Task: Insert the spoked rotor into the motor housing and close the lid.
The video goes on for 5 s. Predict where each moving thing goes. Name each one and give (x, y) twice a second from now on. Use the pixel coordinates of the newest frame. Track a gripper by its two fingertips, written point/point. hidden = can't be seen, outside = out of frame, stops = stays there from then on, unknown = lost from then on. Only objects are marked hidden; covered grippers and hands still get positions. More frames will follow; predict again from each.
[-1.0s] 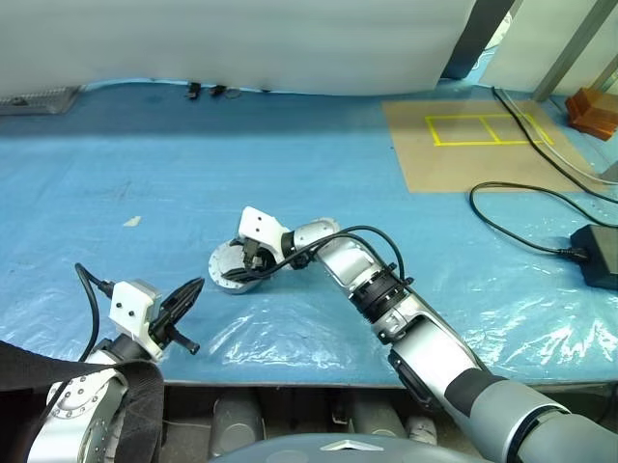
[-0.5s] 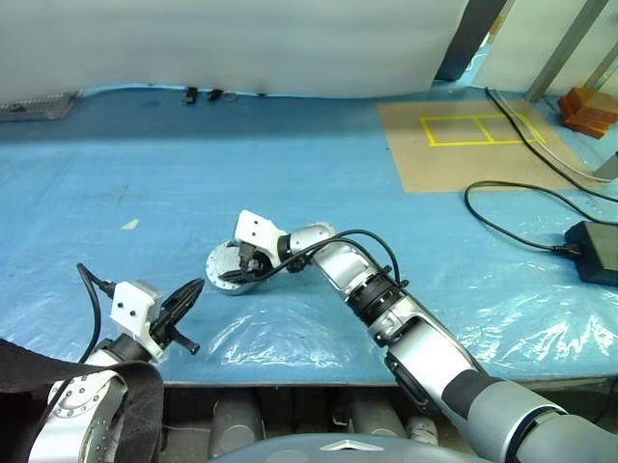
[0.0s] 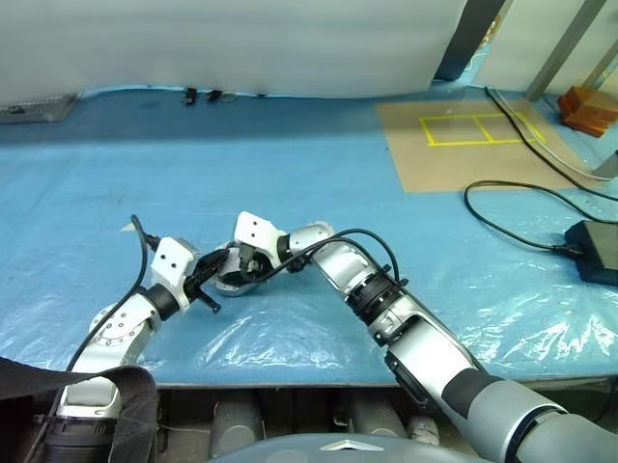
round silver lid: (233, 266) (236, 267) (238, 266) (239, 265) (238, 266) (233, 267) (231, 266) (229, 265) (225, 263) (221, 252) (212, 202)
silver motor housing: (235, 270) (238, 270) (239, 270) (240, 269) (239, 270) (235, 271) (233, 270) (231, 269) (227, 266) (223, 255) (214, 204)
left gripper: (227, 249)/(230, 252) (231, 255)/(234, 257) (234, 256)/(237, 258) (237, 257)/(239, 259) (236, 256)/(238, 258) (230, 253)/(233, 256) (227, 254)/(230, 257) (226, 254)/(229, 257) (227, 253)/(230, 256) (210, 252)/(212, 256) (167, 246)/(169, 255)
right gripper: (218, 279)/(227, 247) (226, 277)/(238, 247) (238, 273)/(252, 246) (249, 269)/(267, 246) (243, 277)/(254, 271) (249, 271)/(255, 273) (246, 267)/(253, 270) (243, 263)/(250, 267) (239, 263)/(246, 266) (237, 251)/(243, 256) (232, 201)/(238, 210)

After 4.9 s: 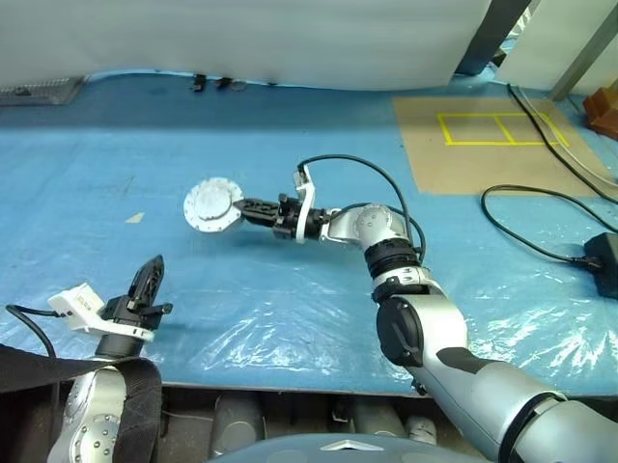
round silver lid: (213, 205) (208, 192) (203, 194) (201, 192) (200, 190) (196, 202) (188, 205) (131, 208) (110, 229) (100, 241) (112, 234)
silver motor housing: (215, 206) (210, 195) (205, 197) (203, 195) (202, 193) (198, 204) (190, 206) (134, 211) (113, 233) (103, 245) (115, 239)
left gripper: (160, 255)/(162, 263) (193, 212)/(196, 223) (193, 210)/(197, 223) (189, 206)/(196, 221) (187, 201)/(195, 219) (191, 185)/(197, 207) (180, 185)/(185, 205) (118, 193)/(129, 211) (95, 219)/(109, 237) (77, 235)/(94, 252) (93, 215)/(133, 214)
right gripper: (233, 204)/(238, 212) (228, 192)/(235, 202) (223, 198)/(231, 207) (220, 200)/(228, 208) (216, 203)/(226, 209) (214, 218)/(224, 225) (217, 204)/(225, 212) (219, 181)/(227, 187) (214, 181)/(221, 187) (216, 182)/(223, 188) (230, 209)/(243, 199)

